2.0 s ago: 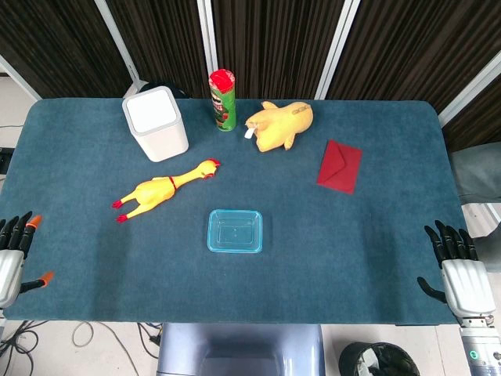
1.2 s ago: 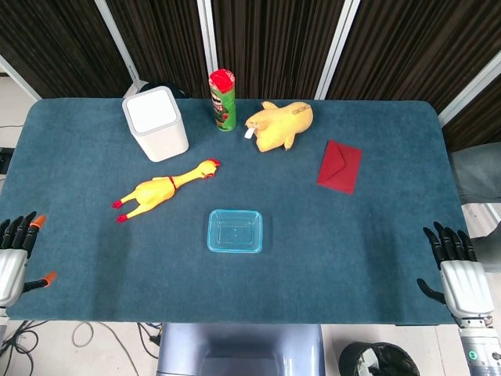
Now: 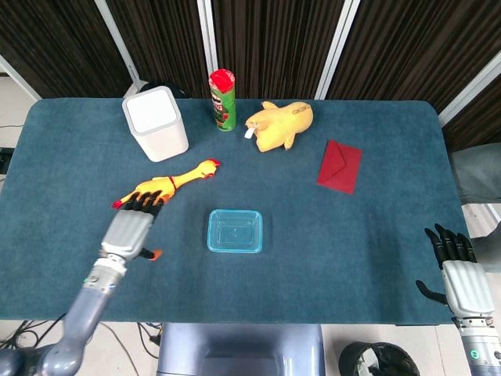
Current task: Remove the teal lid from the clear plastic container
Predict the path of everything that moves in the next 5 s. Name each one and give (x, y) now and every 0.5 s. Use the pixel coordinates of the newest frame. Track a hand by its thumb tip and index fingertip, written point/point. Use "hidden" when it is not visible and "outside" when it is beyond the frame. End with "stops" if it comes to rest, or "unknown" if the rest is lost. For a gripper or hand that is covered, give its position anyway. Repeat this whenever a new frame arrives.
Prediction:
teal plastic lid: (235, 231) (235, 231) (235, 231) (236, 230) (244, 228) (241, 229) (242, 240) (239, 240) (240, 239) (243, 239) (247, 239)
clear plastic container: (235, 232) (235, 232) (235, 232) (236, 231) (244, 229) (241, 230) (242, 240) (239, 240) (240, 239) (243, 239) (247, 239)
left robot hand: (160, 251)/(168, 197) (204, 254)/(214, 201) (220, 256)/(229, 204) (226, 255)/(233, 203) (233, 251)/(247, 202) (222, 248)/(250, 204) (222, 258)/(251, 215) (217, 256)/(250, 215) (219, 255)/(251, 213) (222, 255)/(253, 214) (227, 256)/(257, 214)
right robot hand: (416, 281)/(426, 230) (416, 280)/(426, 229) (416, 280)/(427, 228) (415, 280)/(425, 229) (415, 281)/(425, 230) (414, 282)/(424, 230) (415, 282)/(423, 230) (413, 283)/(421, 230) (387, 283)/(389, 230) (365, 286)/(363, 234) (341, 291)/(338, 239)

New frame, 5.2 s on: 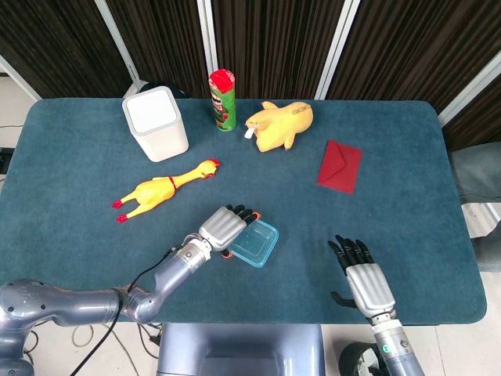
teal plastic lid: (250, 240) (254, 239) (257, 238) (260, 238) (263, 238) stops
clear plastic container: (250, 240) (254, 239) (257, 238) (260, 238) (263, 238) stops
left robot hand: (229, 256)/(259, 215) (234, 255)/(262, 214) (238, 254)/(266, 213) (241, 255)/(268, 213) (246, 255)/(271, 212) stops
right robot hand: (332, 293)/(329, 241) (308, 288)/(303, 238) (298, 272)/(296, 223) (293, 269)/(291, 220) (289, 268)/(288, 219) (287, 268)/(287, 219) (285, 268)/(285, 220) (283, 266)/(284, 218) stops

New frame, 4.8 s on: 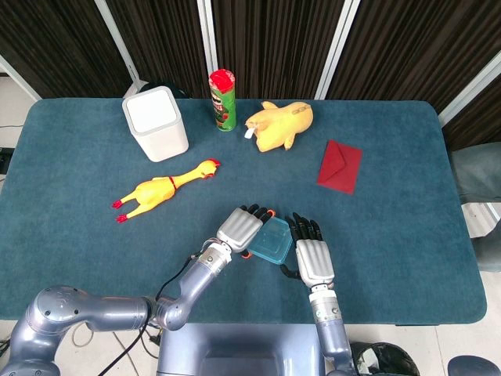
clear plastic container: (265, 237) (266, 237) (266, 238) (267, 238) (267, 238) (267, 238) (270, 242) (274, 246) (272, 242) (268, 237) (268, 237)
left robot hand: (249, 255)/(274, 212) (250, 255)/(275, 212) (250, 255)/(275, 212) (251, 256)/(276, 212) (251, 256)/(276, 213) (251, 255)/(276, 212) (254, 259)/(279, 216) (259, 263)/(283, 221) (257, 260)/(281, 217) (253, 255)/(279, 211) (251, 255)/(277, 208)
right robot hand: (281, 266)/(286, 217) (279, 265)/(286, 216) (279, 265)/(287, 215) (277, 265)/(288, 214) (278, 264)/(289, 212) (277, 262)/(288, 209) (277, 260)/(290, 205) (280, 258)/(292, 201) (283, 258)/(291, 209) (286, 258)/(287, 226) (289, 254)/(288, 231)

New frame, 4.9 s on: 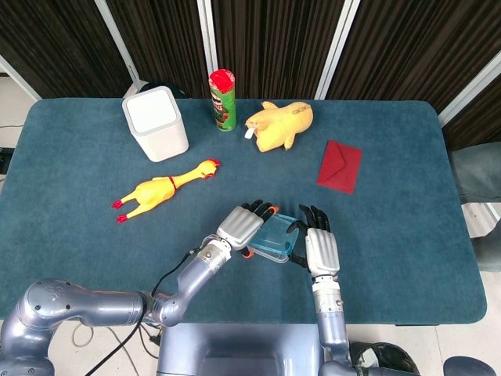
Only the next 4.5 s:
teal plastic lid: (272, 232) (272, 231) (269, 231) (273, 233) (280, 220) (324, 197) (365, 213) (369, 220) stops
left robot hand: (251, 255)/(277, 208) (251, 255)/(277, 208) (254, 249)/(280, 201) (253, 244)/(277, 194) (253, 241)/(278, 190) (241, 235)/(264, 180) (199, 230)/(212, 170) (168, 238)/(177, 177) (132, 258)/(132, 198) (74, 282)/(70, 225)
right robot hand: (289, 255)/(288, 230) (289, 252)/(288, 235) (290, 246)/(288, 236) (295, 233)/(295, 223) (303, 221)/(306, 209) (350, 199)/(351, 188) (390, 214)/(391, 203) (387, 237)/(398, 201) (384, 261)/(390, 215) (415, 289)/(415, 239)

